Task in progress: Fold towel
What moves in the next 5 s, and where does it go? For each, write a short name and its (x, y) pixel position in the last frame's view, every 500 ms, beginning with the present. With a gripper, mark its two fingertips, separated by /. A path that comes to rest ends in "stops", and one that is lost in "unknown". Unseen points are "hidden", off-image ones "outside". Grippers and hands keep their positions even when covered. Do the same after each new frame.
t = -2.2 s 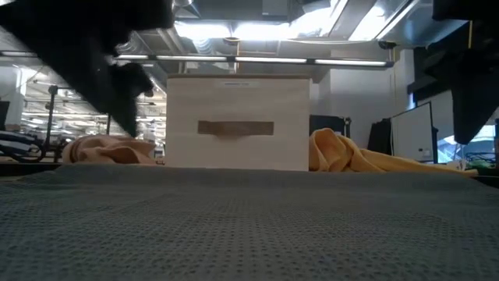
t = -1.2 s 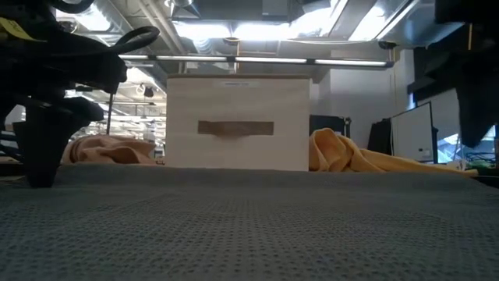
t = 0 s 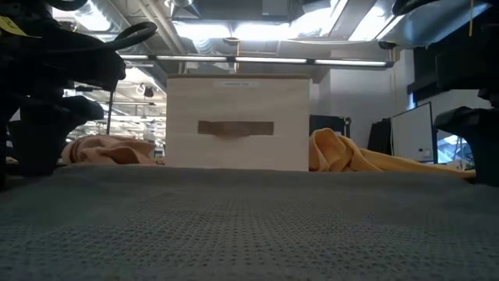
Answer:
gray towel: (249, 222) (249, 219) (262, 156) (261, 109) (249, 91) (249, 148) (249, 175) (249, 182) (249, 187) (249, 191) (249, 191)
robot's left gripper: (38, 206)/outside outside (53, 88)/(52, 88) (78, 50)/(78, 50) outside (34, 112)/(33, 112) (72, 138)/(68, 140) (101, 79)/(96, 72) (93, 170)/(84, 172) (216, 79)/(215, 69) (290, 134)/(293, 133)
robot's right gripper: outside outside (479, 120)/(478, 120) (437, 65)/(437, 65) outside (483, 135)/(483, 135) (440, 154)/(436, 151) (438, 100)/(420, 102) (448, 182)/(420, 181) outside/(477, 127) outside

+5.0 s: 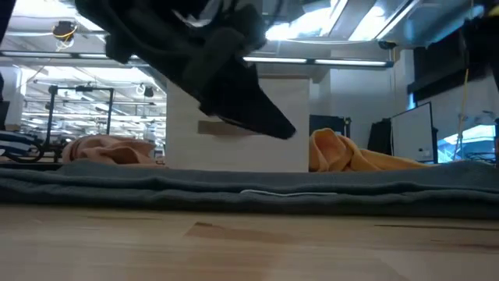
gray towel: (249, 191) (249, 191) (249, 191) (249, 191) (246, 190) (248, 188) (251, 186) (266, 176) (264, 172) (258, 168) (242, 165)
robot's left gripper: (290, 134)/(293, 133) (296, 162)/(298, 163) (281, 178)/(283, 180) (281, 178)/(283, 180) (282, 177)/(284, 179) (291, 167)/(293, 168) (353, 178)/(360, 182) (342, 193)/(350, 198) (320, 139)/(324, 140) (269, 198)/(271, 204) (307, 189)/(312, 195)
robot's right gripper: outside outside (497, 187)/outside (485, 183)/outside (460, 194)/(473, 211) (446, 197)/(446, 198) (440, 193)/(441, 194) (400, 124)/(401, 125) (360, 109)/(360, 110) (351, 102)/(351, 102) (301, 74)/(301, 75)

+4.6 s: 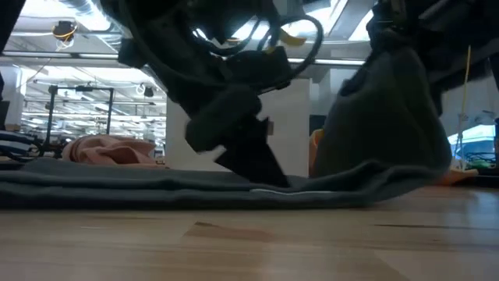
gray towel: (257, 167) (238, 164) (232, 164) (230, 166) (224, 170) (222, 170) (216, 166) (203, 162) (201, 163) (190, 166) (182, 172)
robot's left gripper: (281, 199)/(283, 206) (306, 184)/(310, 190) (211, 176)/(210, 184) (253, 193)/(256, 198) (251, 153)/(253, 153) (116, 183)/(106, 189) (147, 189)/(142, 192) (156, 169)/(151, 170) (56, 158)/(41, 154) (80, 188)/(71, 189) (74, 189)/(64, 190)
robot's right gripper: (341, 94)/(341, 95) (296, 71)/(296, 71) (297, 73)/(298, 74) (275, 74)/(275, 74) (252, 67)/(252, 68) (255, 76)/(255, 76) (232, 65)/(232, 66) (183, 45)/(184, 46) (180, 35)/(180, 36) (149, 51)/(149, 52) (145, 78)/(147, 81)

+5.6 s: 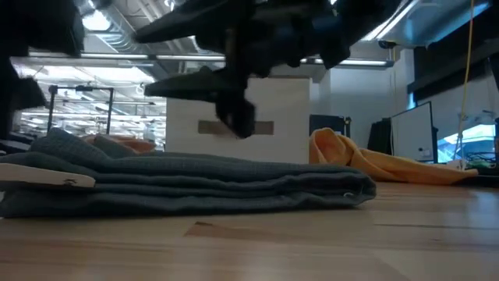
gray towel: (175, 183) (175, 183) (210, 189) (391, 189) (413, 189) (460, 189) (465, 188) (477, 186) stops
robot's left gripper: (4, 136)/outside (147, 133)/(148, 132) (115, 176)/(113, 178) (132, 99)/(126, 85) (136, 98)/(131, 84) (138, 97)/(134, 83) (140, 96)/(136, 83) stops
robot's right gripper: (140, 32)/(152, 82) (195, 153)/(208, 158) (242, 198)/(244, 190) (477, 185)/(441, 178) (360, 159)/(354, 163) outside (465, 171)/(433, 166) outside outside/(489, 68) (381, 104)/(384, 93) (385, 155)/(391, 151)

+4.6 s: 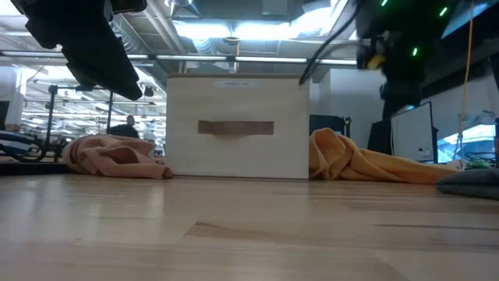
yellow towel: (365, 162) (365, 162) (370, 157) (375, 136) (367, 114) (341, 100) (345, 96) (345, 108) (360, 130) (389, 155) (378, 183)
robot's left gripper: (141, 95)/(136, 82) (143, 95)/(138, 83) (144, 95)/(140, 83) (148, 93)/(144, 83) (184, 63)/(182, 50) outside outside (222, 16)/(223, 5) (224, 13)/(223, 2) (246, 45)/(240, 33) (319, 93)/(322, 84)
robot's right gripper: (384, 115)/(386, 106) (388, 157)/(395, 153) (403, 163)/(404, 163) (373, 66)/(373, 66) outside outside outside outside outside outside outside

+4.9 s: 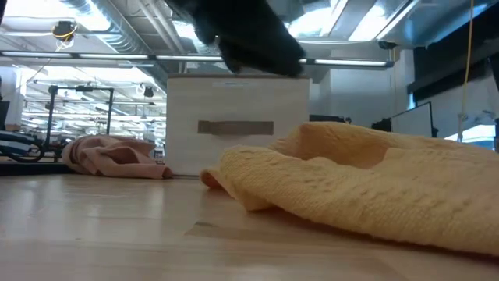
yellow towel: (378, 183) (378, 183) (378, 186) (376, 187) (363, 173) (329, 128) (300, 144) (308, 166) (308, 168) (307, 166) (303, 143)
robot's left gripper: (303, 75)/(305, 64) (364, 127)/(370, 123) (391, 149)/(397, 144) (401, 160)/(407, 157) (332, 106)/(332, 106) outside (57, 35)/(57, 35) (31, 84)/(31, 84) (32, 81)/(32, 81) (32, 80)/(32, 80) (33, 74)/(33, 74)
robot's right gripper: outside outside outside outside outside (422, 44)/(422, 44) (472, 91)/(455, 87) outside/(491, 155) outside/(474, 200) outside/(484, 210) (494, 172)/(493, 172)

